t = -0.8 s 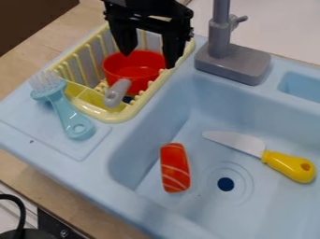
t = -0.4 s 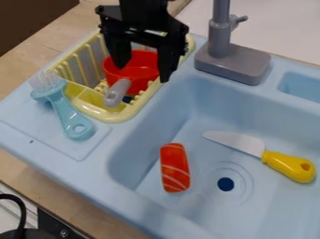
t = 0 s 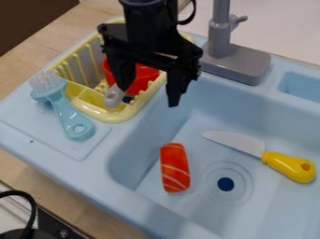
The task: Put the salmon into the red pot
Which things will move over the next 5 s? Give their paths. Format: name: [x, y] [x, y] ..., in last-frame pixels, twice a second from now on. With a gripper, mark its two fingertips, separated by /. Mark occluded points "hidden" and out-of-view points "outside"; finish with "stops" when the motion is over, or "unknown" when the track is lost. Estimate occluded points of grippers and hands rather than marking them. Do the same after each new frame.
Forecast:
orange salmon sushi piece: [175, 168] [175, 168] [175, 168] [175, 168] [175, 168] [175, 168] [175, 170] [174, 153] [173, 123] [152, 82] [132, 41]
black robot gripper: [124, 91]/[173, 106] [139, 125]/[195, 126] [149, 154]/[208, 146] [150, 170]/[207, 162] [154, 175]/[207, 165] [150, 178]/[198, 168] [155, 180]/[194, 172] [155, 163]/[193, 156] [153, 134]/[194, 126] [134, 93]/[170, 82] [115, 51]/[147, 38]

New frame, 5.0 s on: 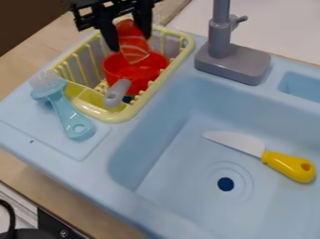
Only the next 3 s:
orange salmon sushi piece: [132, 41] [135, 51] [139, 61] [141, 66] stops
black robot gripper: [115, 51]/[147, 38] [114, 59]/[148, 46] [112, 68]/[150, 53] [115, 72]/[157, 57] [118, 67]/[164, 54] [121, 66]/[171, 56] [129, 80]/[185, 76]

